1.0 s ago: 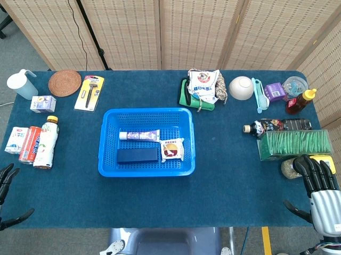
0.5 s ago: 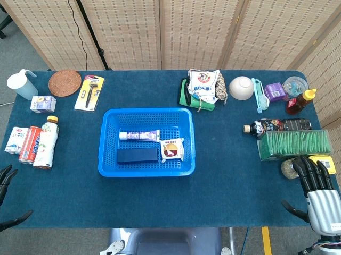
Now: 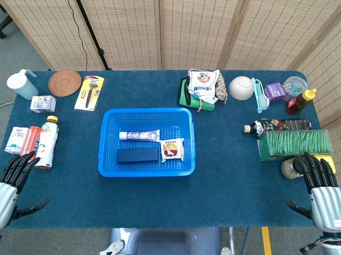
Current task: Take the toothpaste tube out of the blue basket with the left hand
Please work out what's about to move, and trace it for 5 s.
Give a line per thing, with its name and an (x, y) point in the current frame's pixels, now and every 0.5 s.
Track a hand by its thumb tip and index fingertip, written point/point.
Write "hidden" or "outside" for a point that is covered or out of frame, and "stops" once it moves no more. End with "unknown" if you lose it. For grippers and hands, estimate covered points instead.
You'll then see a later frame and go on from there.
left robot hand: (48, 200)/(39, 159) (83, 174)/(90, 131) (119, 161)/(133, 122) (132, 150)/(145, 117) (136, 147)/(146, 120) (139, 149)/(148, 126) (138, 149)/(146, 129) (138, 148)/(145, 130) (138, 148)/(144, 131) stops
right robot hand: (285, 199)/(297, 158) (287, 194)/(300, 153) (288, 190)/(301, 149) (287, 187)/(300, 147) (287, 186)/(300, 146) (287, 185)/(300, 145) (287, 184)/(300, 145) (287, 184)/(300, 145) (286, 185)/(298, 146) stops

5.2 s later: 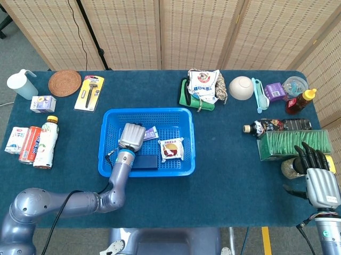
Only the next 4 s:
purple toothpaste tube: (140, 137) (139, 136) (141, 131) (135, 117) (104, 110) (95, 118) (94, 124) stops
left robot hand: (137, 145)/(141, 132) (138, 142)/(139, 131) (141, 138)/(142, 126) (134, 126)/(136, 113) (103, 117)/(103, 104) (95, 124)/(93, 111) (96, 130)/(91, 109) (75, 142)/(67, 110) (48, 155)/(37, 114)
right robot hand: (283, 186)/(295, 146) (283, 186)/(294, 146) (282, 186)/(293, 147) (282, 187)/(293, 147) (281, 188)/(291, 148) (281, 188)/(291, 148) (281, 188)/(291, 148) (280, 189)/(289, 149) (278, 190)/(287, 150)

